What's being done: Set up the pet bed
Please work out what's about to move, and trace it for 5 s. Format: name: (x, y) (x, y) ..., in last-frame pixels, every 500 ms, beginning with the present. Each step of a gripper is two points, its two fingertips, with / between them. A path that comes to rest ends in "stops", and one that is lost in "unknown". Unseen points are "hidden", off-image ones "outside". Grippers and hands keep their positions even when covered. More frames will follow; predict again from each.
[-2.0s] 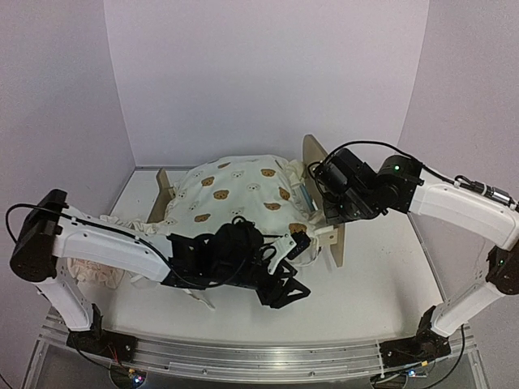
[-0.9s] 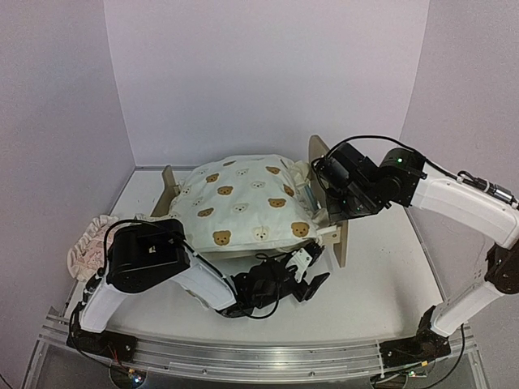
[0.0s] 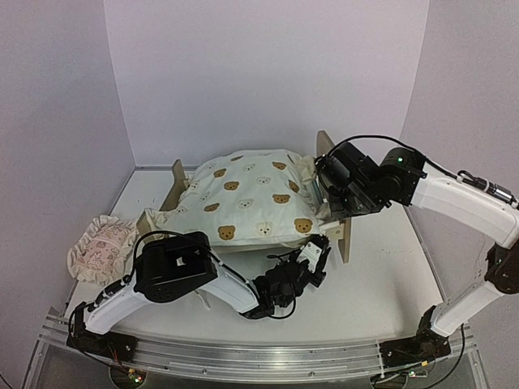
wooden pet bed frame: (260, 207) (261, 208) (259, 210) (256, 208) (257, 205) (259, 202) (264, 196) (269, 193) stops
cream bear-print cushion with ties: (244, 200) (244, 201) (243, 203) (240, 201) (243, 198) (246, 196) (253, 189) (258, 186) stops
robot's left gripper: (320, 244)/(327, 248) (321, 251)/(321, 251) (323, 266)/(323, 266) (318, 283)/(318, 283) (316, 287)/(316, 287) (311, 287)/(311, 287) (322, 319)/(322, 319) (312, 332)/(312, 332) (298, 322)/(310, 335) (273, 264)/(287, 275) (266, 242)/(281, 250)
robot's right gripper: (342, 202)/(346, 201) (342, 206)/(346, 205) (339, 213)/(343, 213) (333, 213)/(336, 213) (332, 214)/(335, 214) (333, 219)/(336, 219) (335, 211)/(339, 212) (336, 222)/(349, 222) (328, 221)/(358, 219) (334, 235)/(360, 236) (329, 267)/(350, 270)

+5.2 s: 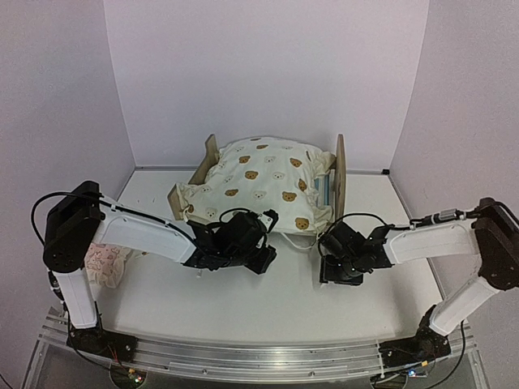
robot's left gripper: (259, 248)/(274, 256) (253, 251)/(267, 258) (262, 240)/(276, 242) (271, 239)/(284, 238) (279, 233)/(289, 231) (283, 231)/(285, 230) (286, 240)/(286, 240) (288, 273)/(292, 272) (274, 261)/(293, 262) (269, 239)/(285, 239) (275, 231)/(283, 231)
robot's right gripper: (321, 275)/(341, 277) (326, 277)/(329, 277) (331, 280)/(331, 280) (331, 281)/(331, 281) (330, 282)/(330, 282) (331, 282)/(331, 282) (332, 279)/(332, 279) (336, 276)/(336, 276) stops

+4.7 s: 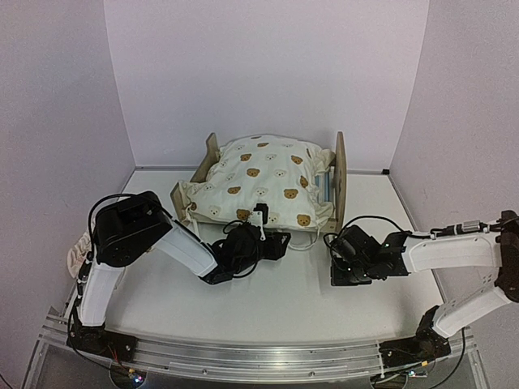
robot's left gripper: (274, 235)/(288, 235) (278, 231)/(279, 231) (274, 238)/(274, 238) (282, 267)/(282, 267) (289, 296)/(297, 296) (278, 288)/(296, 296) (270, 266)/(283, 271) (267, 284)/(278, 288) (277, 297)/(284, 300) (285, 314)/(290, 316) (282, 309)/(291, 314)
robot's right gripper: (337, 275)/(337, 275) (336, 276)/(336, 276) (336, 275)/(336, 275) (337, 274)/(337, 274) (339, 270)/(339, 270) (338, 273)/(338, 273) (320, 270)/(320, 270) (302, 278)/(302, 278) (297, 277)/(297, 277) (292, 275)/(295, 275) (292, 273)/(304, 275)

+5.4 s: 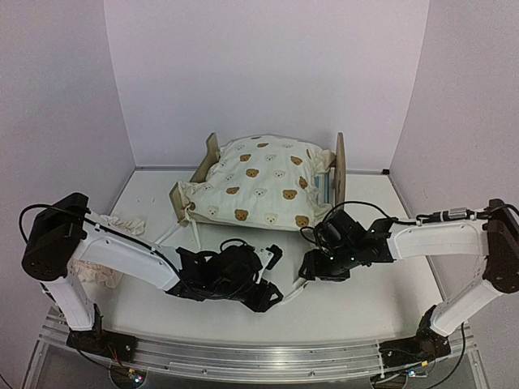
robot's left gripper: (269, 291)/(281, 298) (246, 277)/(261, 285) (240, 280)/(254, 288) (239, 280)/(253, 288) (246, 281)/(259, 289) (270, 272)/(283, 279) (293, 254)/(304, 259) (299, 242)/(308, 247) (290, 245)/(298, 249) (273, 258)/(281, 262) (261, 267)/(269, 270)
robot's right gripper: (300, 274)/(318, 275) (282, 290)/(301, 288) (286, 294)/(302, 291) (300, 292)/(300, 292) (321, 285)/(321, 285) (338, 267)/(338, 267) (344, 253)/(344, 253) (341, 240)/(341, 240) (334, 234)/(334, 234) (335, 235)/(335, 235) (324, 233)/(324, 233)

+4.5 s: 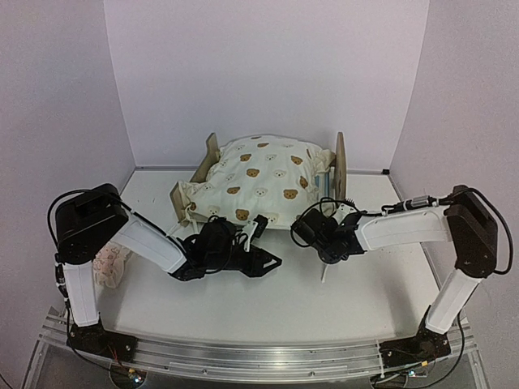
robot's left gripper: (272, 258)/(280, 262) (260, 267)/(268, 271) (264, 253)/(272, 256) (268, 239)/(274, 239) (277, 234)/(283, 233) (279, 234)/(284, 233) (282, 231)/(286, 230) (282, 232)/(285, 231) stops
robot's right gripper: (335, 235)/(335, 235) (324, 233)/(324, 233) (306, 239)/(306, 239) (298, 233)/(298, 233) (296, 235)/(296, 235) (293, 233)/(293, 233) (291, 234)/(291, 234) (291, 234)/(291, 234) (291, 234)/(291, 234) (294, 231)/(305, 234) (290, 253)/(303, 254)

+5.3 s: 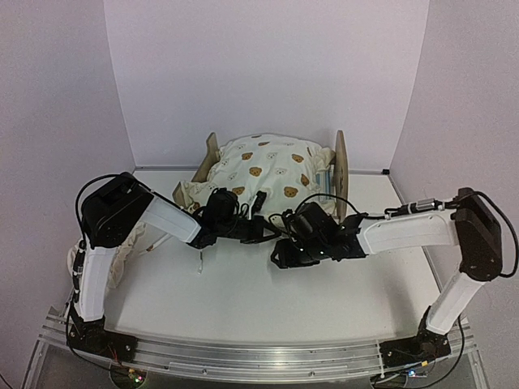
robot's left gripper: (279, 234)/(279, 234) (277, 232)/(277, 232) (275, 231)/(276, 231) (276, 231)/(276, 231) (276, 231)/(277, 231) (276, 231)/(277, 231) (277, 231)/(277, 231) (276, 231)/(276, 231) (269, 235)/(269, 235) (269, 238)/(269, 238) (251, 243)/(251, 243)
robot's right gripper: (273, 258)/(287, 257) (271, 252)/(284, 250) (275, 249)/(288, 247) (273, 246)/(287, 245) (278, 245)/(283, 245) (292, 252)/(292, 252) (310, 264)/(310, 264) (316, 264)/(316, 264) (341, 245)/(341, 245) (379, 220)/(379, 220) (385, 210)/(385, 210)

